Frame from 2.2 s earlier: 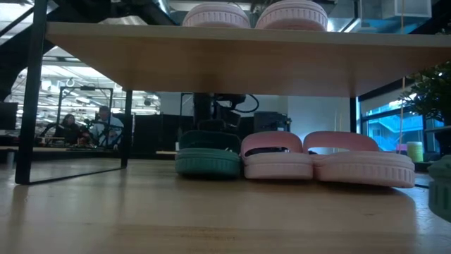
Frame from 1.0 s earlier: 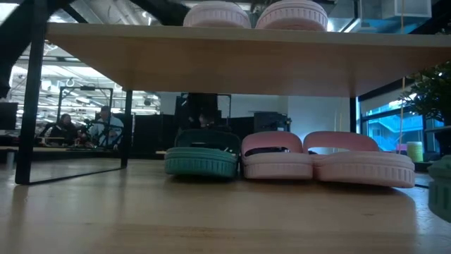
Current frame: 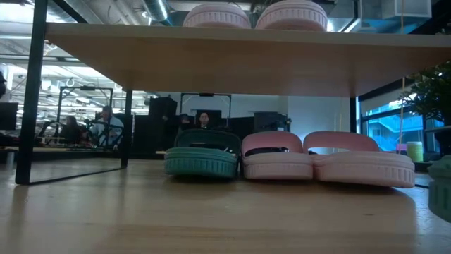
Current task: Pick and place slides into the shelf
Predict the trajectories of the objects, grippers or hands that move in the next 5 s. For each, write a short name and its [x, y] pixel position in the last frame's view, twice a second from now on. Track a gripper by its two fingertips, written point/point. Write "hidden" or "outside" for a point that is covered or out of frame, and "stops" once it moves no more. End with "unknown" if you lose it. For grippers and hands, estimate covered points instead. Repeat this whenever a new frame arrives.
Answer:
green slide: [445, 188] [445, 188] [445, 188] [445, 188] [445, 188] [445, 188] [445, 188] [445, 188] [430, 200] [419, 206] [416, 208]

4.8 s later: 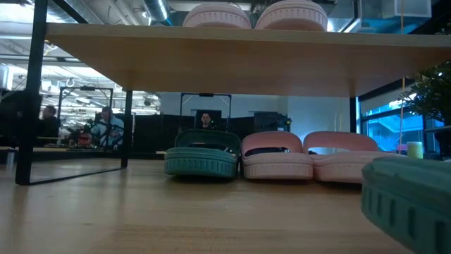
green slide: [419, 204] [413, 213] hidden hidden hidden hidden hidden hidden hidden hidden hidden

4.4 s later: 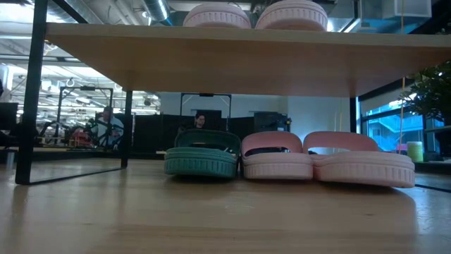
green slide: hidden hidden hidden hidden hidden [225, 10] [209, 41] [184, 79] [164, 104] [165, 110] [166, 115]
left gripper: outside outside outside outside outside outside [169, 45]/[173, 44] [166, 57]/[170, 56] [161, 73]/[165, 73] [161, 79]/[164, 79] [162, 83]/[165, 83]

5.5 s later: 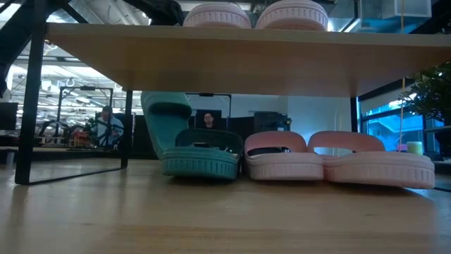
green slide: [204, 155] [204, 155] [204, 155] [204, 155] [204, 155] [203, 155] [202, 154] [214, 155] [221, 156] stops
green slide: [167, 119] [164, 120] [162, 122] [162, 123] [160, 126] [161, 128] [166, 130] [171, 132] [171, 145] [170, 151] [170, 151]
pink slide: [283, 157] [283, 157] [283, 157] [283, 157] [283, 157] [283, 157] [284, 157] [299, 159] [307, 160] stops
pink slide: [369, 162] [369, 162] [369, 162] [369, 162] [369, 162] [369, 162] [369, 162] [383, 163] [390, 164] stops
left gripper: [162, 87]/[165, 87] [159, 89]/[162, 89] [156, 90]/[159, 90] [156, 91]/[159, 91] [155, 95]/[158, 95] [157, 99]/[160, 99] [165, 100]/[168, 100] [176, 101]/[179, 101] [180, 103]/[178, 101] [176, 102]/[178, 102] [176, 101]/[182, 103]

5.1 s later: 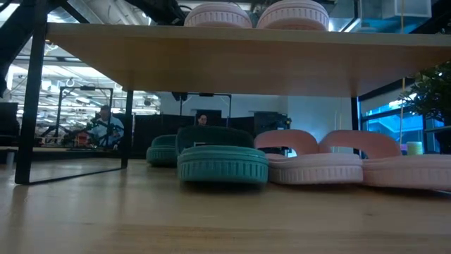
green slide: [221, 156] [221, 156] [221, 156] [221, 156] [221, 156] [221, 156] [221, 156] [222, 155] [230, 157] [239, 160] [244, 162]
green slide: [170, 151] [170, 151] [170, 151] [170, 151] [170, 151] [170, 151] [170, 151] [172, 151] [165, 151] [157, 151] [151, 152]
pink slide: [307, 160] [307, 160] [307, 160] [307, 160] [307, 160] [307, 160] [307, 160] [307, 160] [309, 160] [313, 160] [317, 160]
left gripper: [176, 101]/[183, 103] [183, 110]/[187, 110] [187, 123]/[190, 122] [190, 131]/[192, 129] [191, 131]/[193, 129] [188, 135]/[190, 133] [182, 143]/[185, 140] [180, 146]/[182, 143] [176, 144]/[180, 142] [175, 141]/[179, 139] [176, 139]/[180, 137]

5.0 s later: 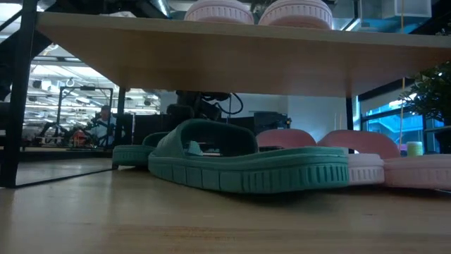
left gripper: [176, 139]/[180, 137] [173, 135]/[177, 133] [175, 123]/[178, 121] [166, 96]/[171, 98] [163, 90]/[168, 92] [165, 98]/[169, 96] [168, 106]/[170, 101] [168, 109]/[171, 102] [166, 109]/[168, 102] [175, 109]/[178, 104] [168, 127]/[172, 122]
right gripper: outside outside outside outside outside outside [354, 92]/[450, 71] [349, 122]/[450, 120] [364, 196]/[448, 240] [349, 197]/[431, 238] [352, 198]/[434, 241]

